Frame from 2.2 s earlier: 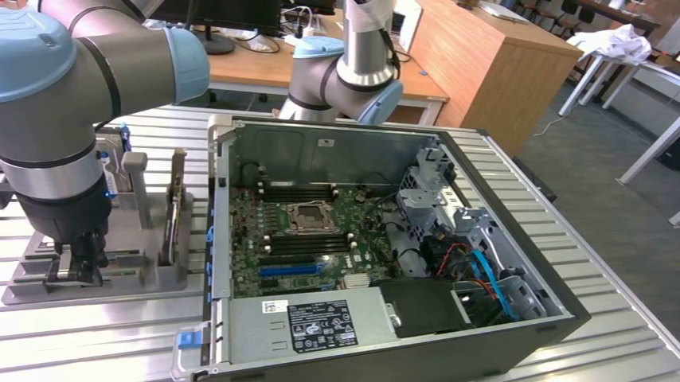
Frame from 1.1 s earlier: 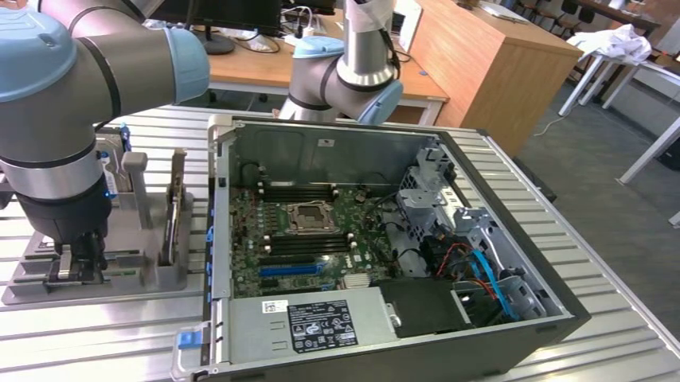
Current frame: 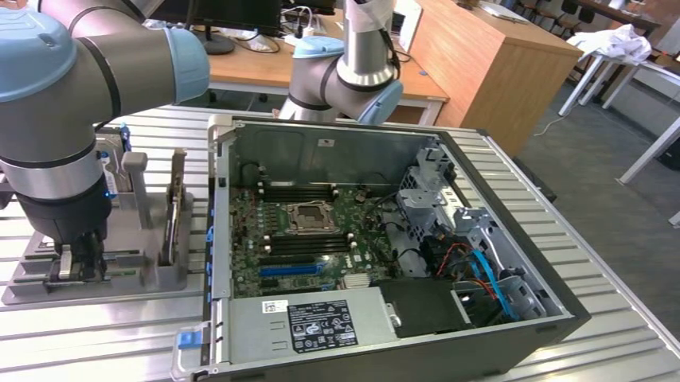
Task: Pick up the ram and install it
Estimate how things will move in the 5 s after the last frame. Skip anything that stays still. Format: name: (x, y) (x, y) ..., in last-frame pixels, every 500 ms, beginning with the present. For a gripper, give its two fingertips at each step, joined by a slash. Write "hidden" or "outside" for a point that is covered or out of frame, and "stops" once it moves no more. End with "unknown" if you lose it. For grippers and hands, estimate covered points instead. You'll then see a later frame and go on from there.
green RAM stick: (76, 279) (76, 279) (76, 279) (76, 279) (76, 279) (76, 279) (75, 276) (73, 271) (68, 261) (64, 250) (60, 238)
black robot gripper: (92, 280)/(96, 273) (93, 280)/(95, 273) (93, 279)/(95, 274) (93, 278)/(95, 274) (94, 278)/(95, 275) (94, 278)/(95, 275) (92, 274)/(93, 271) (90, 269)/(91, 266) (86, 259)/(87, 256) (82, 247)/(83, 244) (78, 237)/(80, 233)

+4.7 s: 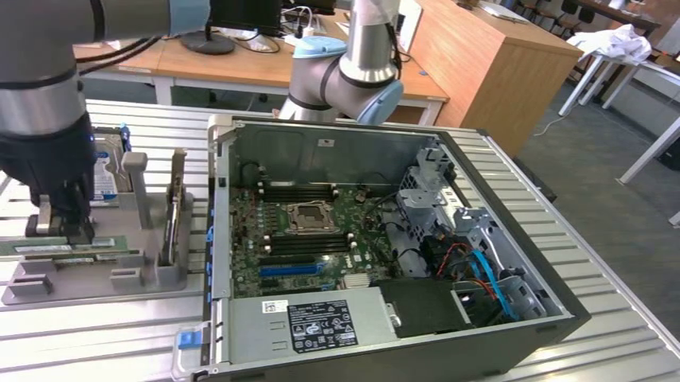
green RAM stick: (63, 245) (59, 234) (55, 223) (51, 213) (49, 207) (47, 202) (45, 197) (42, 192) (40, 187) (37, 180) (33, 174)
black robot gripper: (81, 243)/(82, 240) (76, 232)/(78, 229) (72, 222)/(74, 219) (68, 211)/(70, 208) (66, 205)/(68, 202) (63, 200)/(65, 197) (61, 195)/(63, 192) (59, 190)/(61, 187) (57, 184)/(59, 181) (54, 177)/(56, 174) (50, 171)/(53, 167)

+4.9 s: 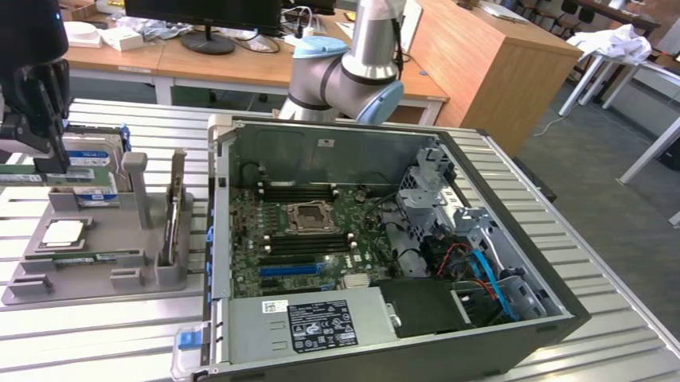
green RAM stick: (34, 175) (31, 168) (29, 161) (28, 160) (28, 159) (25, 155) (23, 152) (23, 152) (28, 152) (38, 152) (50, 152)
black robot gripper: (51, 172)/(53, 169) (48, 165)/(51, 162) (46, 158)/(49, 155) (45, 157)/(48, 153) (45, 156)/(48, 153) (43, 152)/(46, 149) (41, 149)/(45, 145) (41, 149)/(45, 145) (47, 149)/(50, 145) (57, 149)/(60, 145) (69, 149)/(72, 146)

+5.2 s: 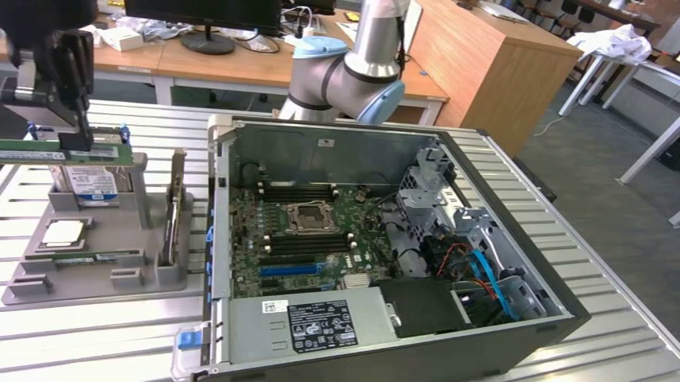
green RAM stick: (55, 153) (68, 153) (80, 153) (90, 153) (100, 154) (111, 155) (126, 155) (142, 156) (162, 156) (185, 157) (208, 158)
black robot gripper: (75, 150)/(78, 146) (88, 150)/(90, 146) (100, 150)/(102, 147) (112, 150)/(114, 147) (123, 151)/(125, 147) (135, 151)/(137, 148) (150, 152)/(152, 149) (165, 153)/(167, 149) (185, 153)/(187, 150) (207, 154)/(209, 151) (230, 155)/(231, 152)

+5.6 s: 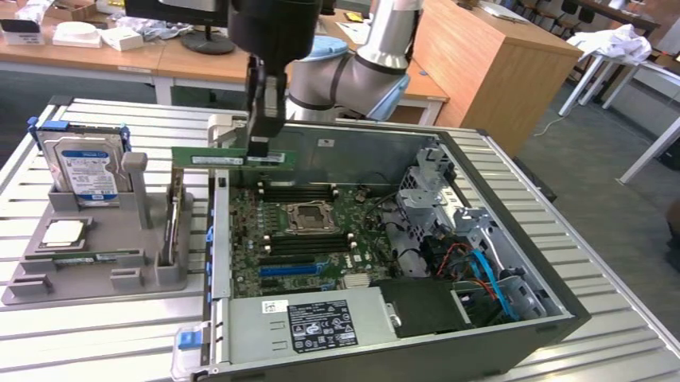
green RAM stick: (235, 159) (248, 159) (263, 159) (277, 160) (290, 160) (303, 161) (316, 161) (325, 162) (330, 161) stops
black robot gripper: (257, 156)/(258, 153) (271, 156)/(272, 153) (285, 157)/(286, 154) (299, 157)/(300, 154) (313, 158)/(313, 155) (326, 158)/(326, 155) (339, 159)/(339, 156) (348, 159)/(348, 156) (352, 158)/(352, 155) stops

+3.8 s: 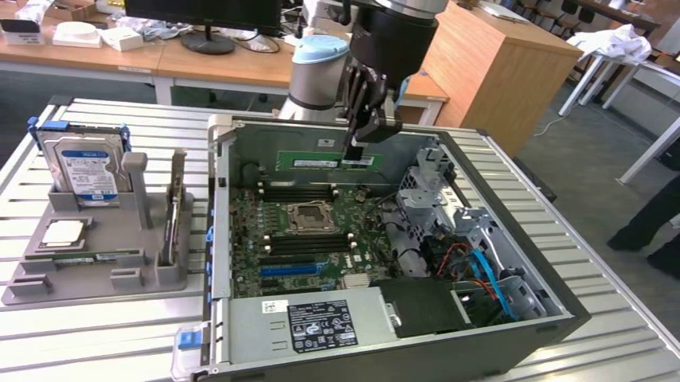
green RAM stick: (330, 162) (330, 160) (329, 158) (328, 156) (328, 154) (328, 152) (329, 151) (337, 150) stops
black robot gripper: (353, 159)/(353, 156) (352, 157)/(352, 154) (351, 155)/(351, 152) (350, 153)/(350, 150) (350, 151)/(350, 148) (349, 149)/(349, 146) (350, 147)/(350, 144) (359, 147)/(359, 144) stops

